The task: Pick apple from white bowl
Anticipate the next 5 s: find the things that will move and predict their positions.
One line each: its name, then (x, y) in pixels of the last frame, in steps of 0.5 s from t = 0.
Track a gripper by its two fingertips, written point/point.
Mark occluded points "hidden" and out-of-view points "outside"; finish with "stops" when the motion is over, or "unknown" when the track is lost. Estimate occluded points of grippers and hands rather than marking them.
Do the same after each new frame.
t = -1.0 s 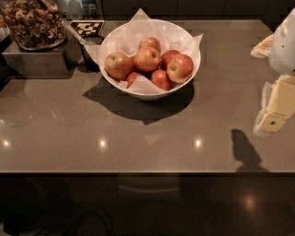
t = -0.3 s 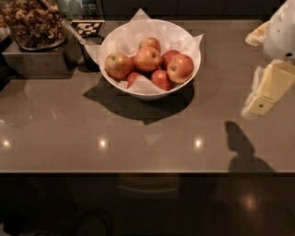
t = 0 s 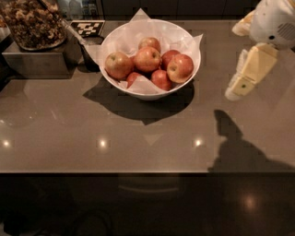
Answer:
robot gripper with yellow fingers: (230, 96)/(234, 30) (211, 79)/(223, 27) (200, 73)/(217, 30) (194, 72)/(206, 37) (186, 74)/(195, 40) (169, 77)/(177, 44) (166, 78)/(173, 46) (170, 78)/(176, 46) (177, 79)/(183, 44) (173, 82)/(180, 52) (172, 83)/(181, 54)

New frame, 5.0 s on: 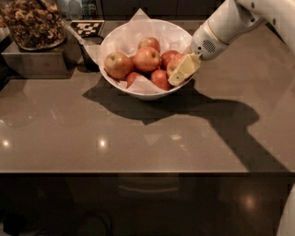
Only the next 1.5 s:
red-yellow apple: (180, 68) (182, 61) (177, 52) (176, 43)
robot gripper with yellow fingers: (172, 83)/(181, 54) (174, 77)/(183, 48) (170, 69)/(180, 40) (170, 61)/(180, 31)

